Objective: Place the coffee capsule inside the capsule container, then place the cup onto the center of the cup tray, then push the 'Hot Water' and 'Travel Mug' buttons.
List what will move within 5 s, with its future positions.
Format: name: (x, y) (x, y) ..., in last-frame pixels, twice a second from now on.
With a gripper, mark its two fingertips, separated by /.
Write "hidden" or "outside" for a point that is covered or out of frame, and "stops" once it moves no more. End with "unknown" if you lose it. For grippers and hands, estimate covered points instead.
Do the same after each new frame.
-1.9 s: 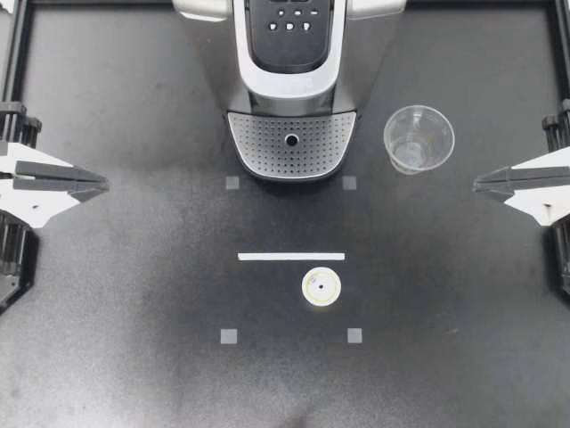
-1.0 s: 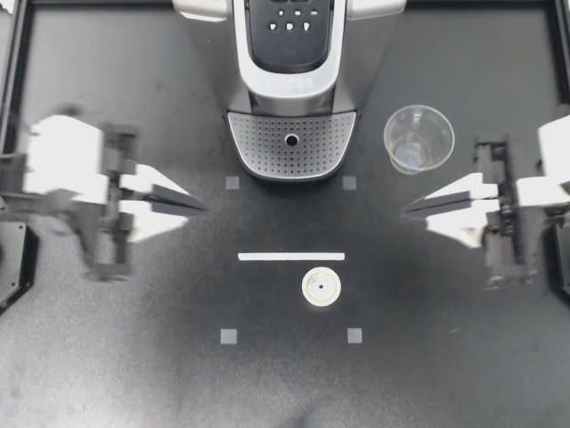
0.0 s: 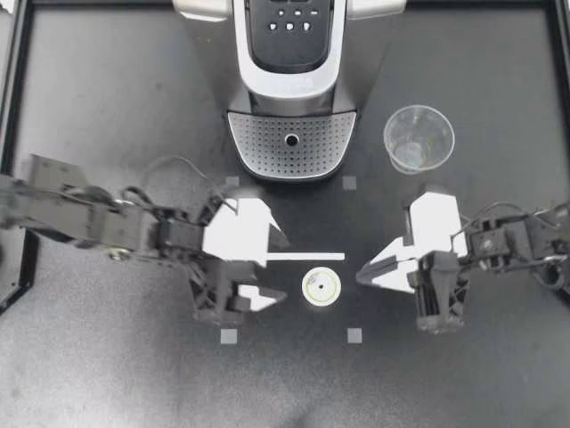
white coffee capsule: (321, 286) (321, 286) (321, 286) (321, 286) (321, 286) (321, 286) (318, 285) (299, 279) (280, 273) (273, 270) (273, 270)
robot's left gripper: (291, 241)/(286, 305) (304, 255)/(298, 317) (311, 258)/(306, 319) (322, 260)/(316, 321) (326, 261)/(320, 321) (330, 262)/(324, 321) (330, 271)/(326, 312) (314, 265)/(311, 307) (277, 253)/(274, 297) stops
robot's right gripper: (363, 277)/(362, 274) (350, 286)/(350, 283) (345, 288)/(345, 284) (344, 288)/(343, 285) (345, 289)/(345, 285) (345, 289)/(345, 285) (343, 288)/(343, 285) (328, 262)/(328, 258) (313, 142)/(314, 138) (322, 98)/(323, 95) (323, 77)/(325, 74)

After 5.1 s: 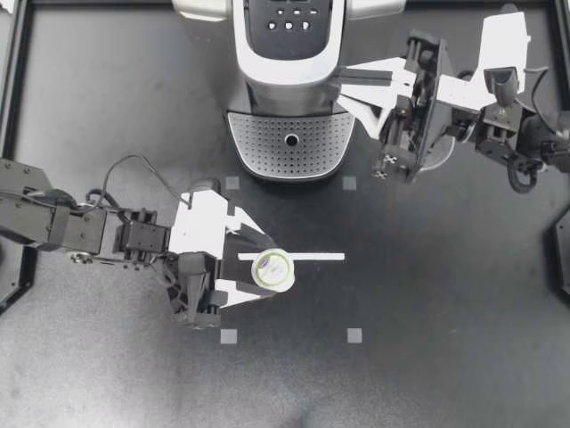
white coffee capsule: (273, 270) (274, 270) (277, 270) (276, 239) (274, 193) (271, 136) (280, 102) (286, 89) (288, 86) (288, 85) (289, 79)
coffee machine lid with silver handle: (289, 43) (289, 36) (289, 30) (289, 25) (289, 22) stops
robot's left gripper: (276, 252)/(273, 296) (278, 252)/(275, 296) (280, 251)/(276, 296) (294, 244)/(289, 292) (288, 196)/(277, 251) (266, 102)/(257, 159) (287, 80)/(276, 132) (291, 64)/(282, 115) (293, 62)/(283, 115) (293, 42)/(285, 112) (290, 42)/(283, 115)
robot's right gripper: (323, 72)/(324, 69) (331, 1)/outside outside outside outside outside outside outside outside outside outside

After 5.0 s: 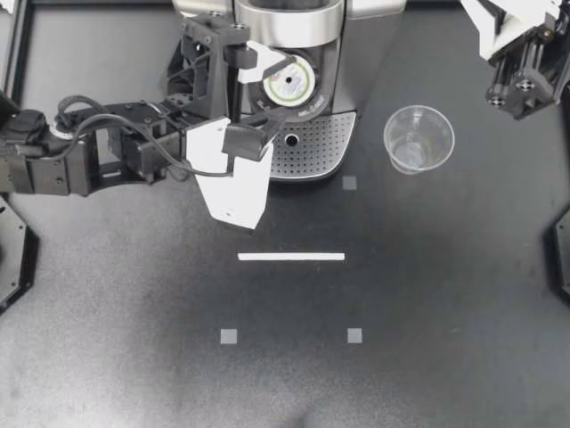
coffee machine lid with silver handle: (289, 20) (289, 20) (289, 20) (289, 20) (289, 22) (289, 33) (289, 41) stops
robot's left gripper: (291, 42)/(283, 115) (256, 64)/(262, 146) (204, 141)/(206, 209) (172, 173)/(169, 223) stops
robot's right gripper: outside outside outside outside outside outside outside (328, 18)/(330, 16) (429, 65)/(430, 64) (461, 119)/(463, 119) (455, 130)/(475, 131)

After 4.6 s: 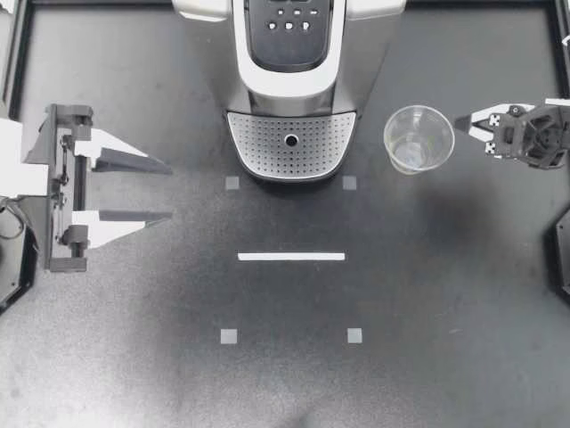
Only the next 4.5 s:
clear plastic cup: (419, 139) (419, 139) (419, 139) (419, 140) (406, 141) (379, 140) (332, 134) (300, 129) (296, 130) (291, 130)
robot's left gripper: (170, 173)/(168, 219) (169, 175)/(168, 221) (169, 175)/(168, 221) (169, 173)/(168, 219) (169, 173)/(168, 219) (157, 172)/(156, 218) (153, 171)/(152, 217) (153, 176)/(151, 222) (151, 180)/(148, 226) (151, 181)/(147, 227)
robot's right gripper: (464, 122)/(466, 122) (453, 134)/(475, 135) (449, 138)/(471, 138) (452, 137)/(465, 137) (452, 138)/(454, 138) (418, 127)/(419, 127) (361, 122)/(362, 122) (335, 118)/(336, 118) (335, 119)/(336, 120) (326, 118)/(331, 119)

